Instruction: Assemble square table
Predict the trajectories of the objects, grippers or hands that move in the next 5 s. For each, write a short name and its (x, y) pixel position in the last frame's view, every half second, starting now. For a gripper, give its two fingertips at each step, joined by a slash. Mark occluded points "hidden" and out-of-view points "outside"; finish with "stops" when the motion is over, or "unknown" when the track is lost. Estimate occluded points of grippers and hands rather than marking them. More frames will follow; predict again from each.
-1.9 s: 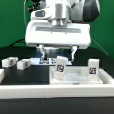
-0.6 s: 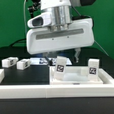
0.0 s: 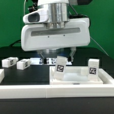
white table leg: (60, 68) (57, 68) (57, 68) (59, 68) (64, 68) (66, 68) (69, 69) stops
white table leg: (93, 70) (93, 70) (93, 70) (95, 69) (96, 67) (93, 65) (92, 65) stops
white square tabletop: (75, 77) (75, 77) (75, 77) (75, 77) (74, 76) (71, 75) (70, 75) stops
gripper: (46, 64)/(67, 62) (51, 64)/(61, 63) (51, 64)/(61, 63) (54, 64)/(63, 64) (61, 64)/(67, 65) (65, 64)/(68, 65) (66, 64)/(70, 66) (63, 64)/(77, 66) (60, 66)/(79, 65) (58, 65)/(79, 63) (61, 65)/(76, 63)

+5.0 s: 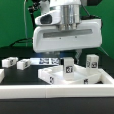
white table leg: (69, 69) (70, 69) (71, 69) (76, 69) (80, 69) (82, 70) (82, 70) (82, 70) (81, 70) (80, 69) (80, 69)
white table leg: (92, 65) (91, 64) (90, 63) (86, 62) stops
white square tabletop: (70, 75) (69, 75) (68, 75) (66, 75) stops
gripper: (61, 65)/(76, 63) (64, 65)/(73, 64) (67, 64)/(76, 64) (72, 64)/(78, 65) (77, 64)/(81, 66) (77, 63)/(82, 66) (76, 63)/(91, 66) (73, 64)/(94, 64) (72, 65)/(93, 64) (75, 65)/(85, 65) (76, 65)/(85, 65)

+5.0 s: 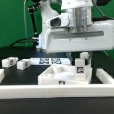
white table leg: (80, 69) (83, 70) (89, 70) (91, 70) (91, 70) (92, 70) (92, 70) (92, 70) (92, 70) (91, 70) (92, 70)
white table leg: (86, 62) (88, 62) (84, 62) stops
white square tabletop: (66, 75) (69, 76) (72, 77) (73, 77) stops
gripper: (76, 65)/(85, 65) (79, 65)/(86, 66) (86, 65)/(90, 66) (89, 64)/(91, 67) (89, 64)/(92, 67) (86, 62)/(98, 66) (83, 63)/(100, 66) (80, 63)/(101, 63) (82, 64)/(100, 63) (87, 64)/(96, 64) (88, 64)/(97, 64)

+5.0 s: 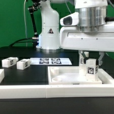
white table leg: (92, 70) (96, 70) (99, 70) (101, 71) (101, 71) (101, 71) (101, 71) (101, 71) (101, 71) (101, 71) (95, 71)
white table leg: (84, 62) (86, 62) (88, 62) (89, 62) (90, 62) (90, 62) (90, 62) (90, 62) (90, 62) (91, 62) (91, 62)
white square tabletop: (74, 77) (77, 78) (79, 78) (80, 77) (81, 77) (81, 77) (81, 77) (81, 77) (81, 77) (81, 77) (77, 76)
gripper: (88, 64)/(97, 64) (93, 63)/(100, 65) (98, 63)/(102, 65) (100, 63)/(103, 66) (96, 62)/(108, 66) (92, 62)/(111, 65) (91, 63)/(113, 64) (91, 65)/(112, 63) (96, 65)/(106, 63) (96, 64)/(106, 64) (91, 64)/(101, 65)

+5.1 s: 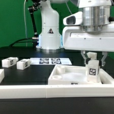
white table leg: (91, 62) (90, 62) (90, 62) (90, 62) (90, 62) (90, 62) (90, 62) (90, 62) (90, 62) (89, 61) (89, 61)
gripper: (90, 64)/(100, 65) (86, 62)/(106, 63) (84, 59)/(105, 60) (82, 57)/(104, 57) (62, 56)/(82, 55) (59, 59)/(80, 59) (49, 66)/(69, 66) (45, 73)/(63, 74) (44, 76)/(62, 77) (50, 76)/(56, 77) (52, 76)/(54, 76)

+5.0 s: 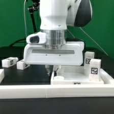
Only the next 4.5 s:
white table leg: (95, 70) (95, 70) (96, 68) (87, 63) (82, 61) (77, 60) (78, 60) (75, 60) (85, 61) (89, 62)
white table leg: (89, 61) (89, 61) (84, 60) (68, 57) (58, 57) (49, 57) (50, 58) (47, 59) (57, 60) (61, 61)
white square tabletop: (76, 76) (76, 76) (75, 75) (66, 72) (61, 71) (58, 72) (59, 73) (60, 74) (76, 75) (79, 77)
gripper: (52, 76)/(54, 76) (52, 76)/(54, 76) (52, 77)/(53, 76) (46, 77)/(48, 77) (46, 77)/(47, 77) (53, 80)/(53, 80) (58, 81)/(58, 81) (57, 82)/(57, 81) (77, 85)/(77, 84) (81, 85)/(81, 85)

